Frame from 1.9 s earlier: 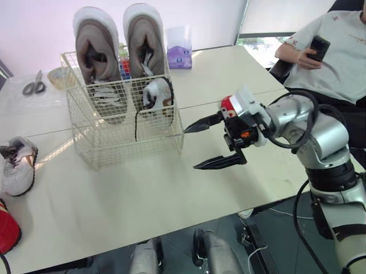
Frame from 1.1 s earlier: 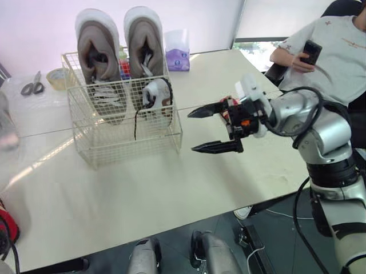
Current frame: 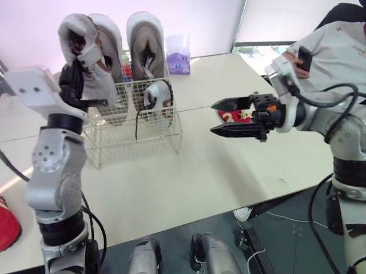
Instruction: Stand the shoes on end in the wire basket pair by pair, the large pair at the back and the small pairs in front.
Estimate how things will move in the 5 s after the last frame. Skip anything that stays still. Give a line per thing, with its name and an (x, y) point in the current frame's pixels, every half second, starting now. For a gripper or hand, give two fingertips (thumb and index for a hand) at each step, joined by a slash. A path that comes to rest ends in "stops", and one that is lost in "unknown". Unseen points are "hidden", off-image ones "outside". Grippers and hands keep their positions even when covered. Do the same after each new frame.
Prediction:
small white sneaker: (89, 60) (99, 79) (108, 98) (116, 110) (114, 110) (108, 111) (108, 111) (108, 111) (108, 111) (112, 111) (112, 111)
small red sneaker: (233, 115) (236, 116) (238, 117) (240, 118) (239, 117) (233, 116) (234, 116) (258, 72) (251, 32) (143, 17) (113, 42)
small red sneaker: (1, 225) (2, 222) (2, 220) (4, 217) (4, 218) (1, 224) (1, 224) hidden hidden (3, 220) (3, 220)
left gripper: (68, 60)/(78, 56) (74, 81)/(90, 78) (79, 101)/(101, 99) (101, 124)/(127, 129) (140, 144)/(168, 159) (155, 151)/(183, 165) (150, 155)/(177, 167) (126, 140)/(154, 152) (87, 114)/(115, 126) (14, 58)/(36, 60) (58, 47)/(73, 47)
right gripper: (210, 107)/(210, 130) (209, 102)/(206, 125) (207, 98)/(203, 120) (229, 101)/(217, 117) (262, 118)/(241, 123) (256, 128)/(238, 130) (246, 122)/(230, 125) (275, 78)/(257, 85) (278, 34)/(260, 48) (191, 4)/(178, 32) (162, 18)/(153, 54)
hand on the left: (303, 62)/(309, 74) (306, 61)/(311, 73) (308, 61)/(314, 73) (311, 61)/(316, 74) (308, 60)/(313, 73) (300, 57)/(306, 69) (300, 57)/(306, 68) outside outside outside (308, 55)/(314, 68)
hand on the right: outside outside outside (365, 60)/(360, 66) (363, 58)/(358, 64) (360, 54)/(352, 58) (361, 55)/(353, 60) outside outside outside outside

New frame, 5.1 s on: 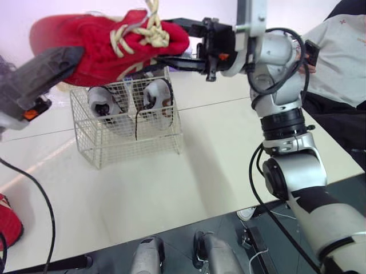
small white sneaker: (112, 111) (112, 111) (112, 111) (112, 111) (112, 111) (112, 111) (109, 111) (105, 112) stops
small red sneaker: (109, 47) (81, 26) (64, 3) (76, 12) (94, 17) (103, 23) (124, 55) (148, 94) (157, 117) (147, 126) (140, 129)
left gripper: (67, 47)/(83, 49) (46, 31)/(56, 27) (57, 3)/(54, 0) (69, 23)/(65, 19) (82, 30)/(81, 25) (89, 36)/(90, 31) (89, 74)/(97, 72) (89, 119)/(105, 121) (90, 134)/(109, 137) (89, 134)/(107, 136) outside
right gripper: (157, 22)/(149, 59) (183, 7)/(172, 49) (148, 0)/(139, 0) (127, 0)/(119, 0) (141, 0)/(135, 0) (149, 0)/(142, 0) (152, 29)/(149, 37) (155, 66)/(157, 83) (157, 91)/(158, 114) (166, 90)/(164, 119) (179, 113)/(183, 145)

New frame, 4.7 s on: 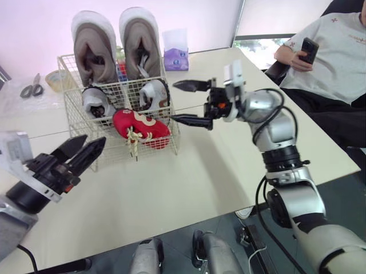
small white sneaker: (104, 112) (102, 112) (100, 113) (97, 113) (93, 114) (93, 114) (97, 113) (97, 113) (97, 113) (97, 113) (93, 114)
small red sneaker: (141, 128) (140, 129) (138, 129) (136, 129) stops
small red sneaker: hidden (1, 233) (1, 234) (1, 237) (0, 240) (11, 169) (37, 72) (61, 100) (80, 119) (90, 133) (89, 135)
left gripper: (88, 135)/(106, 137) outside outside outside outside outside (11, 73)/(18, 69) (37, 101)/(48, 96) (61, 125)/(71, 122) (70, 143)/(84, 142) (69, 174)/(88, 175)
right gripper: (172, 85)/(169, 116) (184, 131)/(193, 164) (191, 154)/(212, 189) (193, 146)/(213, 179) (195, 140)/(215, 173) (197, 124)/(214, 155) (200, 103)/(213, 130) (202, 101)/(212, 127) (197, 97)/(205, 122) (195, 96)/(203, 121) (202, 129)/(205, 149)
hand on the left: (307, 54)/(312, 66) (305, 53)/(310, 65) (303, 53)/(308, 65) (299, 52)/(305, 64) (295, 51)/(300, 63) (294, 51)/(300, 63) outside outside outside outside (296, 50)/(301, 62)

